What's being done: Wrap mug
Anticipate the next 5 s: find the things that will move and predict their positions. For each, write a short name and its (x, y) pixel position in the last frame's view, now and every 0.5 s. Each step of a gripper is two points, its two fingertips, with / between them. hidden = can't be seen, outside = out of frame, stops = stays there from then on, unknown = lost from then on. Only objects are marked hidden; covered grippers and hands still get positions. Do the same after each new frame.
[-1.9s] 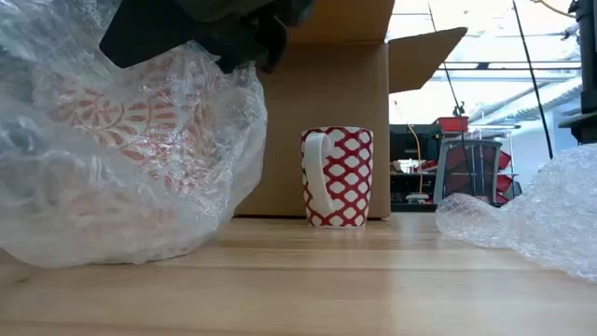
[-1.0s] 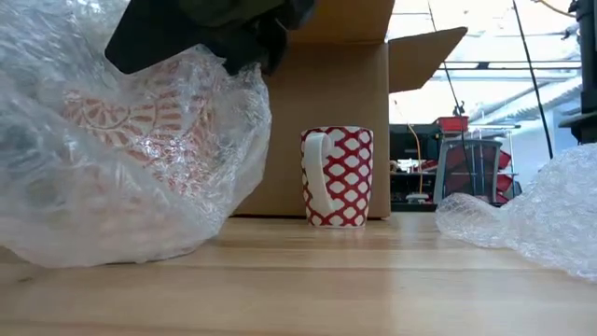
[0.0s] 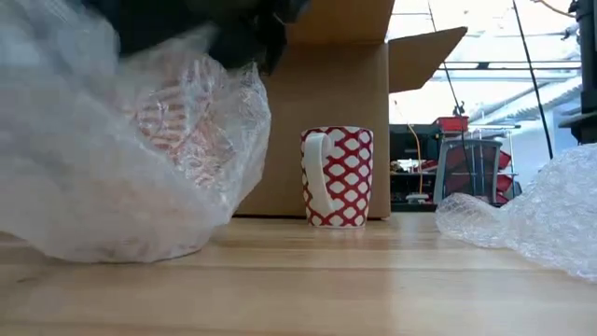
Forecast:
white mug with orange leaf pattern: (140, 154) (136, 157) (137, 160) (139, 162) (140, 162) (138, 162) (131, 162) (117, 162) (117, 161) stops
bubble wrap sheet: (121, 140) (119, 138) (124, 139) (129, 139) (130, 138) (132, 139) (126, 139) (106, 135) stops
left gripper: (89, 65)/(75, 75) (70, 65)/(56, 70) (90, 80)/(79, 85) (104, 91)/(95, 95) (107, 91)/(98, 96) (105, 87)/(96, 91) (90, 82)/(80, 87) (61, 70)/(51, 75) (51, 61)/(42, 65) (51, 61)/(39, 65) (40, 66)/(27, 71)
right gripper: (117, 54)/(227, 67) (196, 17)/(213, 13) (190, 47)/(223, 63) (201, 69)/(232, 90) (218, 62)/(230, 69) (209, 57)/(221, 61) (186, 82)/(198, 87) (133, 86)/(145, 95) (129, 90)/(140, 99) (87, 62)/(120, 65) (90, 45)/(126, 46)

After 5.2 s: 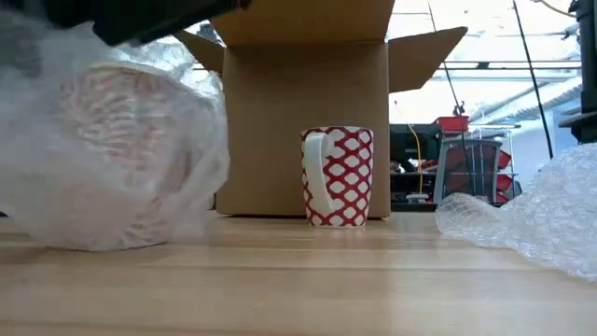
white mug with orange leaf pattern: (114, 157) (114, 157) (114, 157) (116, 156) (119, 155) (123, 155) stops
bubble wrap sheet: (106, 136) (106, 139) (106, 141) (108, 145) (111, 150) (113, 153) (115, 152) stops
left gripper: (33, 70)/(21, 75) (19, 101)/(5, 110) (14, 109)/(3, 115) (16, 115)/(5, 121) (21, 122)/(8, 128) (23, 126)/(9, 133) (21, 112)/(7, 120) (20, 98)/(7, 107) stops
right gripper: (103, 41)/(135, 43) (119, 82)/(163, 77) (110, 100)/(175, 81) (96, 107)/(178, 82) (80, 111)/(179, 81) (74, 120)/(185, 84) (63, 100)/(189, 80) (68, 90)/(195, 77) (74, 94)/(193, 77) (80, 97)/(190, 77) (74, 86)/(185, 72)

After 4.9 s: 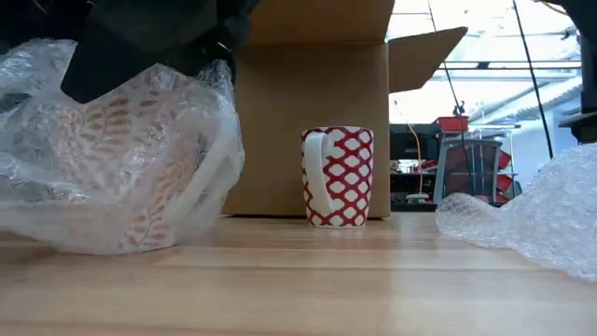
right gripper: (73, 98)/(190, 77) (79, 37)/(166, 56) (131, 26)/(166, 62) (126, 19)/(159, 54) outside outside outside (9, 105)/(182, 75) (14, 97)/(181, 73) (33, 55)/(174, 66) (38, 30)/(155, 58)

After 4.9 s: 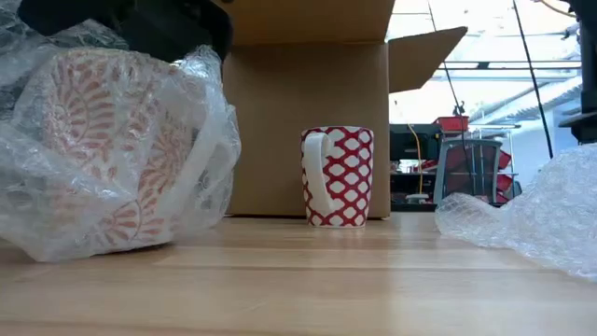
white mug with orange leaf pattern: (116, 150) (116, 150) (118, 151) (119, 151) (121, 151) (127, 152) (138, 131) hidden hidden hidden hidden
bubble wrap sheet: (110, 140) (110, 138) (111, 138) (111, 138) (112, 139) (114, 141) (120, 124) hidden hidden hidden hidden
left gripper: (19, 97)/(5, 106) (19, 97)/(5, 106) (20, 97)/(6, 106) (21, 97)/(7, 106) (21, 96)/(7, 105) (32, 90)/(18, 98) (48, 58)/(36, 64) outside outside outside outside
right gripper: (33, 30)/(163, 62) (60, 32)/(124, 45) (69, 33)/(117, 40) (70, 29)/(117, 38) (76, 40)/(138, 51) (83, 92)/(180, 69) (97, 100)/(208, 54) outside outside outside outside

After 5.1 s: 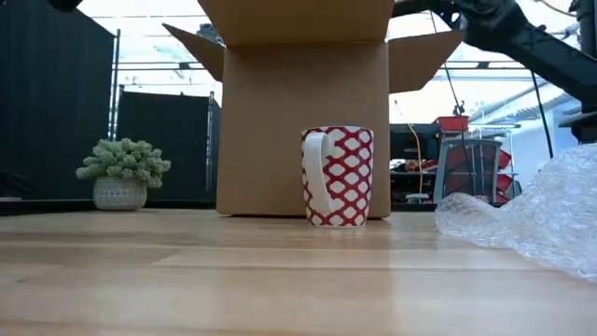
bubble wrap sheet: (546, 215) (546, 215) (546, 215) (546, 215) (546, 215) (546, 215) (546, 215) (545, 218) (504, 189) (388, 208) (337, 212)
left gripper: outside outside outside outside outside outside outside outside (138, 39)/(78, 52) (168, 15)/(95, 46) outside
right gripper: outside outside outside outside outside (575, 89)/(595, 91) (561, 137)/(595, 141) (559, 163)/(593, 165) (504, 69)/(520, 72) outside (322, 61)/(340, 67)

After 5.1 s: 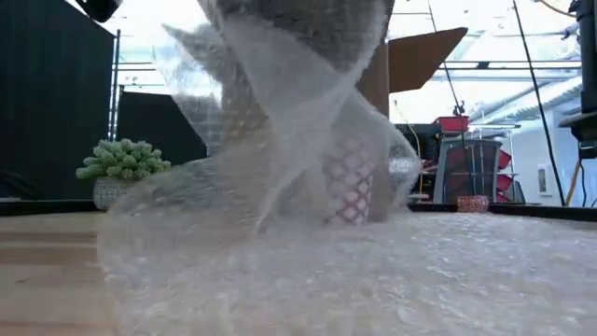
bubble wrap sheet: (331, 211) (356, 218) (382, 225) (391, 228) (368, 233) (291, 247) (298, 271) (296, 273) stops
red and white lattice mug: (337, 176) (337, 176) (337, 176) (337, 176) (337, 176) (337, 176) (337, 176) (337, 176) (337, 176) (343, 175) (358, 172)
left gripper: outside outside (185, 63)/(112, 63) (237, 68)/(172, 93) (279, 182)/(255, 198) (174, 182)/(132, 203) (40, 207)/(18, 216) (78, 144)/(63, 151) (117, 82)/(108, 87) (131, 73)/(123, 78) (136, 70)/(129, 75)
right gripper: (322, 61)/(340, 67) (346, 47)/(348, 44) (371, 33)/(356, 21) (484, 47)/(444, 46) (576, 154)/(595, 163) outside outside outside (353, 103)/(373, 86) (355, 162)/(359, 140) (368, 195)/(371, 173)

